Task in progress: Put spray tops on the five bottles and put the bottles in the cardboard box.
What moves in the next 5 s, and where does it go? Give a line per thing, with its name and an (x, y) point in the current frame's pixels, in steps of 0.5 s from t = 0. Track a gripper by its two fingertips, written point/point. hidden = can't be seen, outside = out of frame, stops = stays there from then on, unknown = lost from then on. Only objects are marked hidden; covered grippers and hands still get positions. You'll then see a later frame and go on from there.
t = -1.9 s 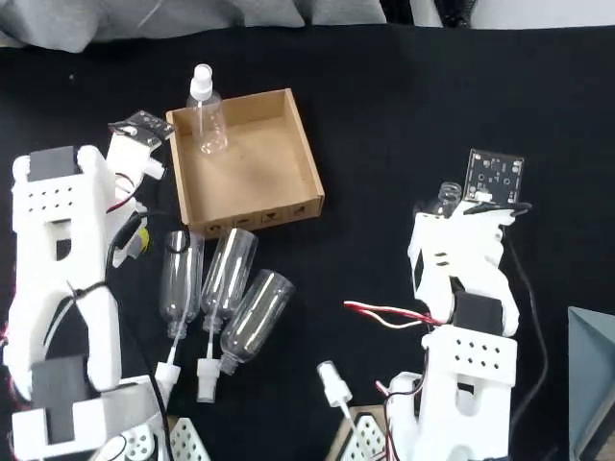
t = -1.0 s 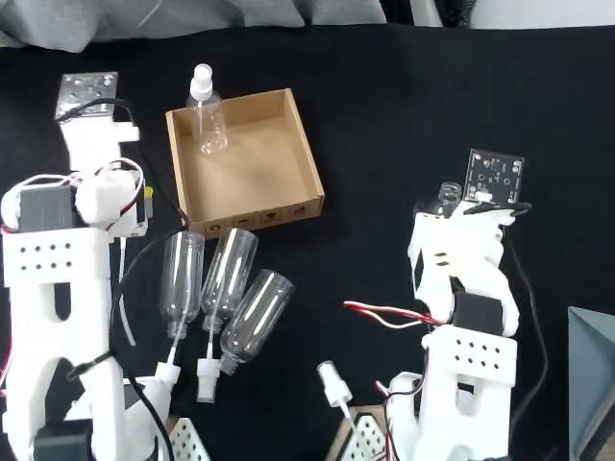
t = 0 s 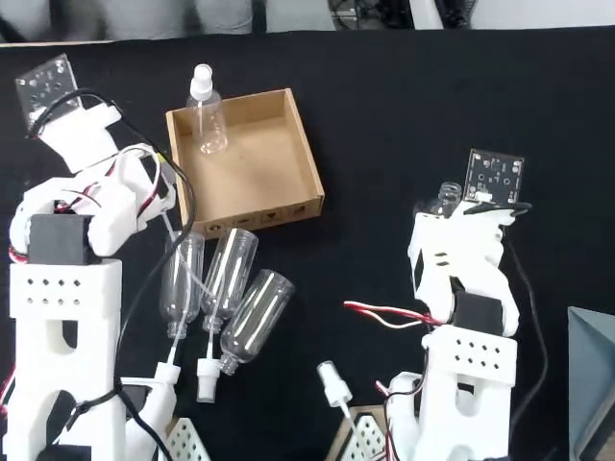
white spray top with tube: (158, 201) (164, 197) (168, 196) (172, 197) (178, 194) (186, 190) (192, 183) (195, 176) stops
clear plastic bottle: (443, 219) (443, 219) (443, 221) (438, 220) (416, 221) (385, 225) (360, 228) (348, 231) (341, 236) (330, 245) (324, 251)
left gripper: (158, 153)/(135, 165) (162, 144)/(140, 165) (162, 148)/(142, 169) (164, 150)/(144, 172) (170, 148)/(150, 170) (177, 144)/(157, 166) (182, 138)/(162, 160) (181, 130)/(162, 153) stops
right gripper: (419, 204)/(466, 210) (419, 204)/(466, 210) (418, 206)/(466, 212) (413, 204)/(461, 209) (390, 206)/(439, 207) (359, 214)/(407, 210) (334, 221)/(382, 212) (323, 226)/(368, 214) (317, 233)/(359, 217) (303, 244)/(344, 217) (294, 254)/(332, 222)

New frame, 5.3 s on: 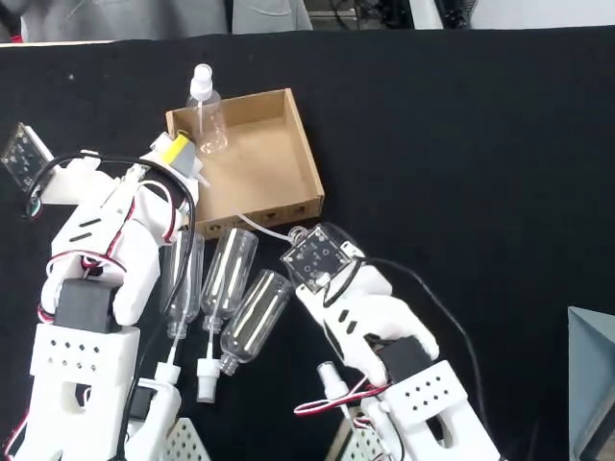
white spray top with tube: (198, 176) (198, 174) (203, 177) (221, 186) (246, 201) (268, 218) (278, 226) (279, 227) (286, 230) (300, 233) (299, 233)
left gripper: (184, 132)/(165, 155) (184, 129)/(165, 152) (188, 134)/(170, 157) (208, 143)/(189, 165) (234, 157)/(215, 178) (258, 175)/(238, 194) (269, 183)/(248, 201) (271, 183)/(250, 200) (276, 184)/(252, 198) (285, 184)/(255, 193) (276, 180)/(245, 190)

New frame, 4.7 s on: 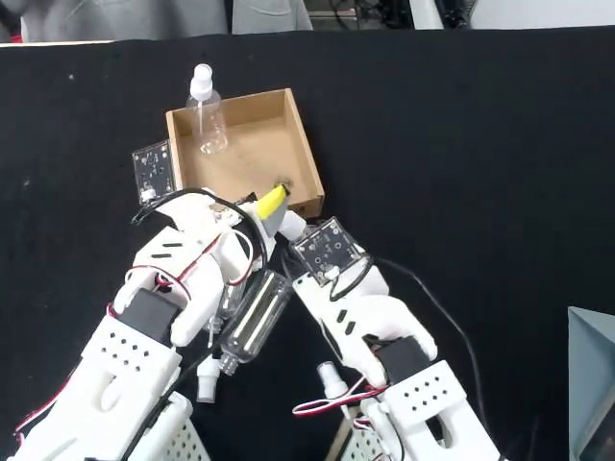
white spray top with tube: (300, 233) (299, 233) (299, 233) (299, 233) (304, 238) (307, 239) (310, 242) (309, 243) (308, 243) (311, 241) (314, 239)
left gripper: (285, 184)/(255, 193) (270, 177)/(238, 187) (238, 164)/(208, 179) (259, 186)/(230, 198) (271, 191)/(241, 197) (279, 196)/(248, 198) (288, 204)/(257, 203) (277, 200)/(245, 198) (265, 196)/(233, 194) (228, 191)/(196, 195) (193, 198)/(162, 207)

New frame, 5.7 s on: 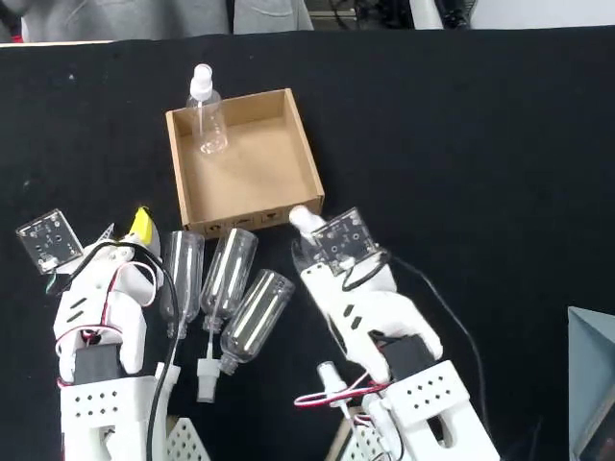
white spray top with tube: (319, 235) (323, 211) (328, 188) (297, 171) (263, 138) (235, 115) (220, 114) (219, 116) (209, 119) (199, 122) (195, 129)
clear plastic bottle: (325, 248) (327, 222) (332, 196) (302, 177) (270, 147) (245, 128) (230, 130) (228, 135) (219, 139) (209, 144) (206, 150)
clear bottle with spray top: (207, 112) (207, 112) (207, 112) (207, 112) (207, 112) (207, 112) (207, 112) (207, 112) (199, 113) (192, 113) (192, 114)
left gripper: (143, 206)/(113, 224) (143, 206)/(113, 224) (143, 206)/(113, 224) (126, 196)/(97, 213) (119, 191)/(92, 207) (114, 189)/(87, 206) (107, 190)/(80, 207) stops
right gripper: (294, 241)/(334, 217) (294, 215)/(336, 188) (297, 189)/(342, 161) (265, 171)/(308, 140) (235, 143)/(276, 116) (215, 125)/(253, 102) (205, 129)/(240, 107) (202, 136)/(239, 115) (192, 140)/(230, 119) (180, 142)/(220, 122) (175, 143)/(216, 124)

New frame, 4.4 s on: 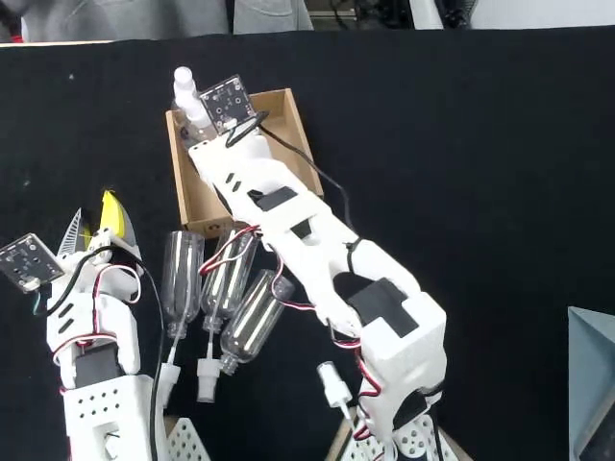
right gripper: (182, 142)/(221, 121) (175, 142)/(216, 124) (176, 144)/(216, 127) (180, 148)/(221, 129) (184, 152)/(226, 132) (188, 157)/(231, 132) (192, 159)/(234, 132) (193, 159)/(237, 132) (195, 160)/(239, 132) (199, 161)/(244, 132) (204, 162)/(249, 133)

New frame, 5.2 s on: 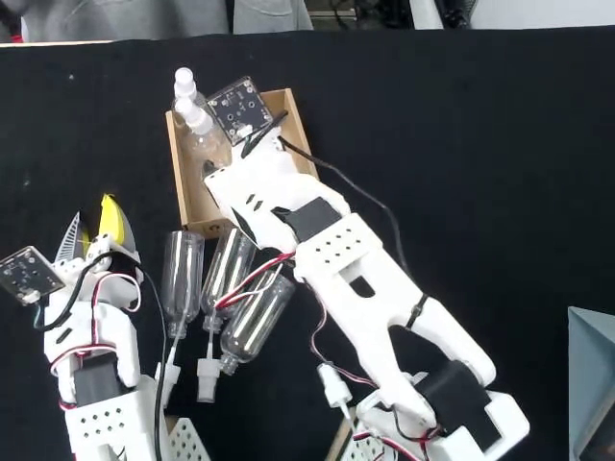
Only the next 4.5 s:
clear plastic bottle: (256, 319) (256, 319) (256, 319) (256, 319) (256, 319) (256, 319) (256, 319) (253, 322) (256, 330) (260, 333)
left gripper: (106, 194)/(78, 211) (106, 194)/(78, 211) (106, 194)/(78, 211) (106, 194)/(78, 211) (89, 196)/(62, 215) (78, 197)/(52, 218) stops
right gripper: (206, 162)/(251, 134) (213, 177)/(257, 149) (225, 201)/(268, 172) (240, 232)/(281, 202) (252, 266)/(288, 233) (260, 298)/(287, 259) (262, 327)/(278, 282) (260, 346)/(264, 298) (267, 352)/(259, 304) (275, 349)/(265, 305)

